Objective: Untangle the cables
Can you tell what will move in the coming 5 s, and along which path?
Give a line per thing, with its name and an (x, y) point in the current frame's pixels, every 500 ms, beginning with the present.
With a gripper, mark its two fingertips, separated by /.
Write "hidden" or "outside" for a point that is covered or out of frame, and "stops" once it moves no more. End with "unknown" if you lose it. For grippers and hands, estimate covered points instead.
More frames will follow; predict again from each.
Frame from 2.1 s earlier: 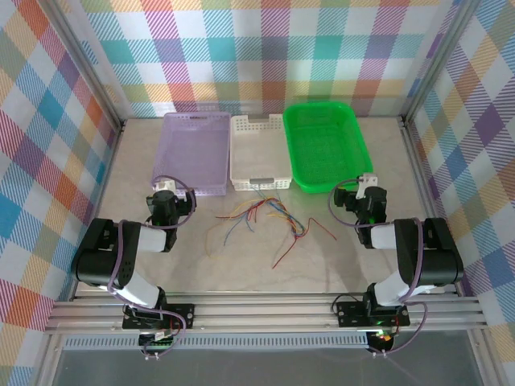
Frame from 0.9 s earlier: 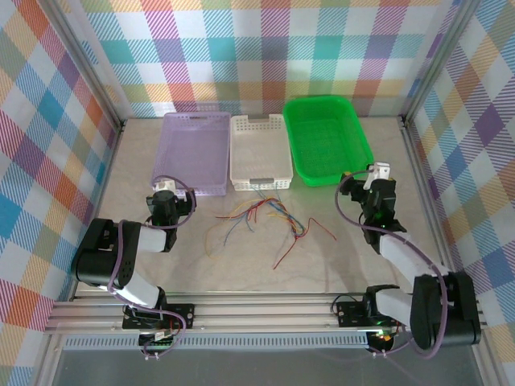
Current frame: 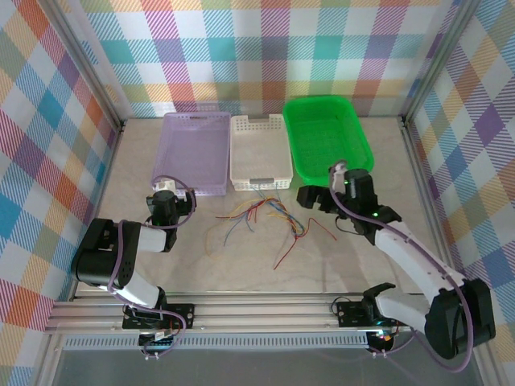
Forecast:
multicoloured cable bundle: (266, 219) (266, 219) (266, 220) (266, 220) (266, 220) (261, 219) (259, 224) (256, 228) stops
blue cable: (274, 212) (274, 212) (274, 213) (274, 214) (274, 213) (268, 212) (265, 214) (262, 216) (262, 219) stops
blue cable: (270, 214) (270, 214) (270, 214) (270, 215) (270, 214) (265, 211) (262, 213) (260, 214) stops
robot's left gripper: (159, 195)/(186, 191) (159, 195)/(186, 191) (158, 187)/(186, 183) (153, 179)/(181, 170) (157, 219)/(177, 201) (170, 241)/(186, 224) (187, 231)/(200, 215) (219, 221)/(240, 212) (235, 214)/(254, 208) (226, 210)/(246, 203) (237, 217)/(255, 211)
robot's right gripper: (300, 192)/(322, 195) (286, 210)/(301, 210) (285, 220)/(297, 219) (286, 220)/(295, 219) (289, 218)/(289, 218) (276, 218)/(276, 218) (273, 215)/(273, 215) (268, 220)/(268, 220) (264, 225)/(264, 225) stops

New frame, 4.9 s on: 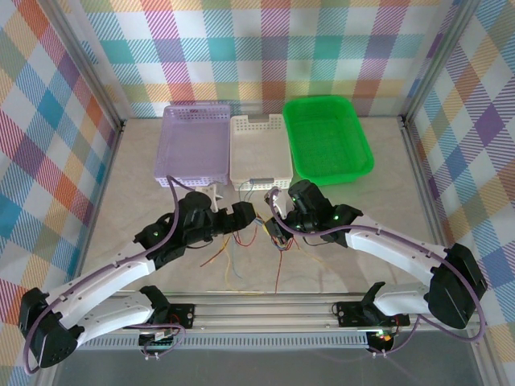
multicoloured cable bundle: (256, 232) (253, 232) (254, 228) (254, 224) (258, 215) (252, 209) (249, 211) (247, 214) (244, 218) (233, 222) (217, 218)
blue cable: (262, 220) (262, 220) (263, 216) (265, 212) (268, 205) (268, 203) (268, 205) (269, 208) (269, 211) (269, 212) (285, 209)
blue cable: (259, 218) (260, 217) (260, 212) (261, 208) (263, 198) (259, 192) (257, 193) (257, 195) (255, 198) (244, 201) (227, 200)
robot's left gripper: (235, 217)/(254, 210) (246, 214)/(251, 213) (245, 212)/(246, 212) (249, 206)/(250, 205) (257, 194)/(258, 194) (250, 187)/(251, 186) (245, 190)/(246, 190) (247, 194)/(248, 193) (243, 195)/(244, 194) (227, 200)/(228, 199) (207, 206)/(209, 205)
robot's right gripper: (265, 226)/(265, 226) (265, 224)/(265, 224) (267, 220)/(267, 220) (264, 218)/(277, 207) (271, 234)/(282, 227) (290, 229)/(301, 224) (293, 227)/(303, 224) (278, 220)/(286, 216) (283, 212)/(283, 212) (297, 202)/(297, 202) (320, 204)/(320, 204)

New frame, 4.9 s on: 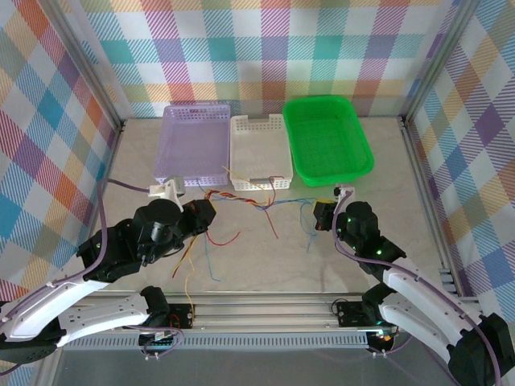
multicoloured cable bundle: (223, 217) (195, 222) (167, 228) (139, 233) (155, 236) (189, 233) (211, 234) (216, 237) (220, 239) (224, 241) (225, 241)
blue cable: (282, 209) (299, 209) (316, 209) (333, 208) (333, 204) (342, 189) (340, 164) (333, 157) (325, 151) (320, 147) (321, 146)
blue cable: (233, 199) (204, 206) (174, 213) (145, 220) (159, 218) (197, 212) (222, 215) (226, 219) (231, 223) (234, 225) (235, 226)
robot's left gripper: (212, 205)/(213, 204) (187, 208)/(189, 207) (163, 208)/(165, 208) (139, 208)/(141, 207) (157, 210)/(159, 210) (195, 209)/(197, 209) (218, 209)/(220, 210) (228, 215)/(229, 215) (228, 220)/(229, 220) stops
robot's right gripper: (317, 201)/(317, 201) (330, 206)/(330, 206) (348, 204)/(348, 204) (366, 207)/(366, 207) (364, 196)/(364, 196) (371, 170)/(371, 170) (379, 133)/(379, 133) (377, 100)/(377, 100) (358, 98)/(358, 98) (336, 129)/(336, 129) (333, 135)/(339, 138)

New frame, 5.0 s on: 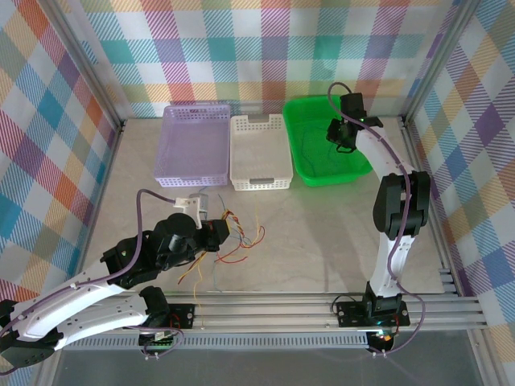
multicoloured cable bundle: (225, 241) (228, 237) (230, 232) (233, 228) (235, 227) (235, 227) (233, 227) (233, 225) (231, 226) (231, 234) (228, 241)
blue cable: (235, 226) (237, 222) (240, 217) (242, 213) (244, 213) (244, 213) (244, 213) (246, 215) (255, 218) (263, 224) (261, 229)
robot's left gripper: (227, 223)/(228, 223) (229, 220)/(230, 220) (225, 210)/(225, 209) (226, 206)/(227, 205) (227, 204)/(228, 204) (227, 205)/(227, 204) (225, 206)/(226, 205) (225, 206)/(226, 205) (215, 210)/(216, 209) (213, 221)/(214, 220) (217, 223)/(218, 222)
robot's right gripper: (333, 135)/(339, 138) (327, 134)/(341, 142) (311, 209)/(320, 209) (302, 231)/(309, 227) (280, 237)/(288, 231) (271, 233)/(278, 227) (266, 228)/(273, 222) (265, 221)/(267, 219) (278, 213)/(278, 213) (292, 224)/(292, 224) (290, 232)/(290, 232)

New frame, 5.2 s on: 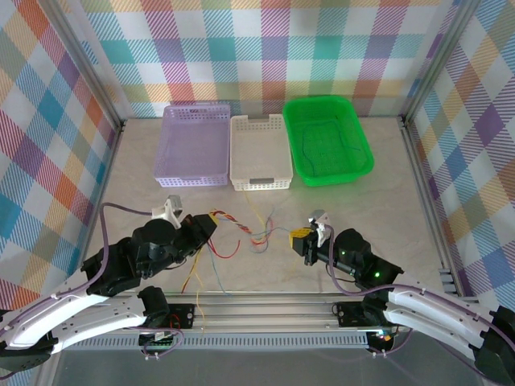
robot's right gripper: (290, 234)/(291, 233) (279, 244)/(284, 239) (268, 246)/(273, 240) (274, 247)/(278, 239) (256, 251)/(259, 242) (254, 256)/(257, 249) (252, 252)/(253, 250) (252, 251)/(252, 251) (251, 257)/(258, 238) (244, 262)/(254, 238) (249, 261)/(258, 245)

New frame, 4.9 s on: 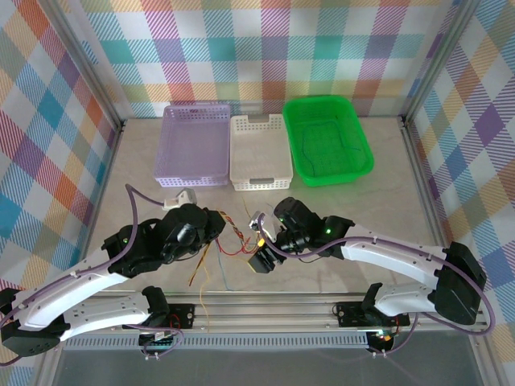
multicoloured cable bundle: (228, 244) (229, 244) (230, 244) (226, 244) (221, 244) (214, 244) (209, 248) (211, 251) (218, 253) (223, 253) (225, 253)
blue cable: (258, 236) (258, 236) (258, 237) (260, 238) (262, 239) (274, 229) (290, 205) (307, 167) (324, 119) (330, 112) (328, 131)
robot's left gripper: (220, 219)/(221, 218) (223, 221)/(225, 220) (224, 222)/(226, 221) (220, 221)/(221, 220) (205, 222)/(206, 221) (192, 222)/(193, 221) (189, 225)/(191, 225) (191, 232)/(193, 231) (199, 233)/(200, 232) (203, 235)/(205, 234) (206, 235)/(208, 235)
robot's right gripper: (249, 263)/(259, 246) (248, 257)/(256, 243) (247, 256)/(252, 247) (250, 251)/(250, 251) (265, 246)/(265, 246) (306, 223)/(306, 223) (331, 191)/(331, 191) (342, 145)/(342, 145) (344, 102)/(344, 102) (337, 76)/(337, 76) (357, 68)/(357, 68)

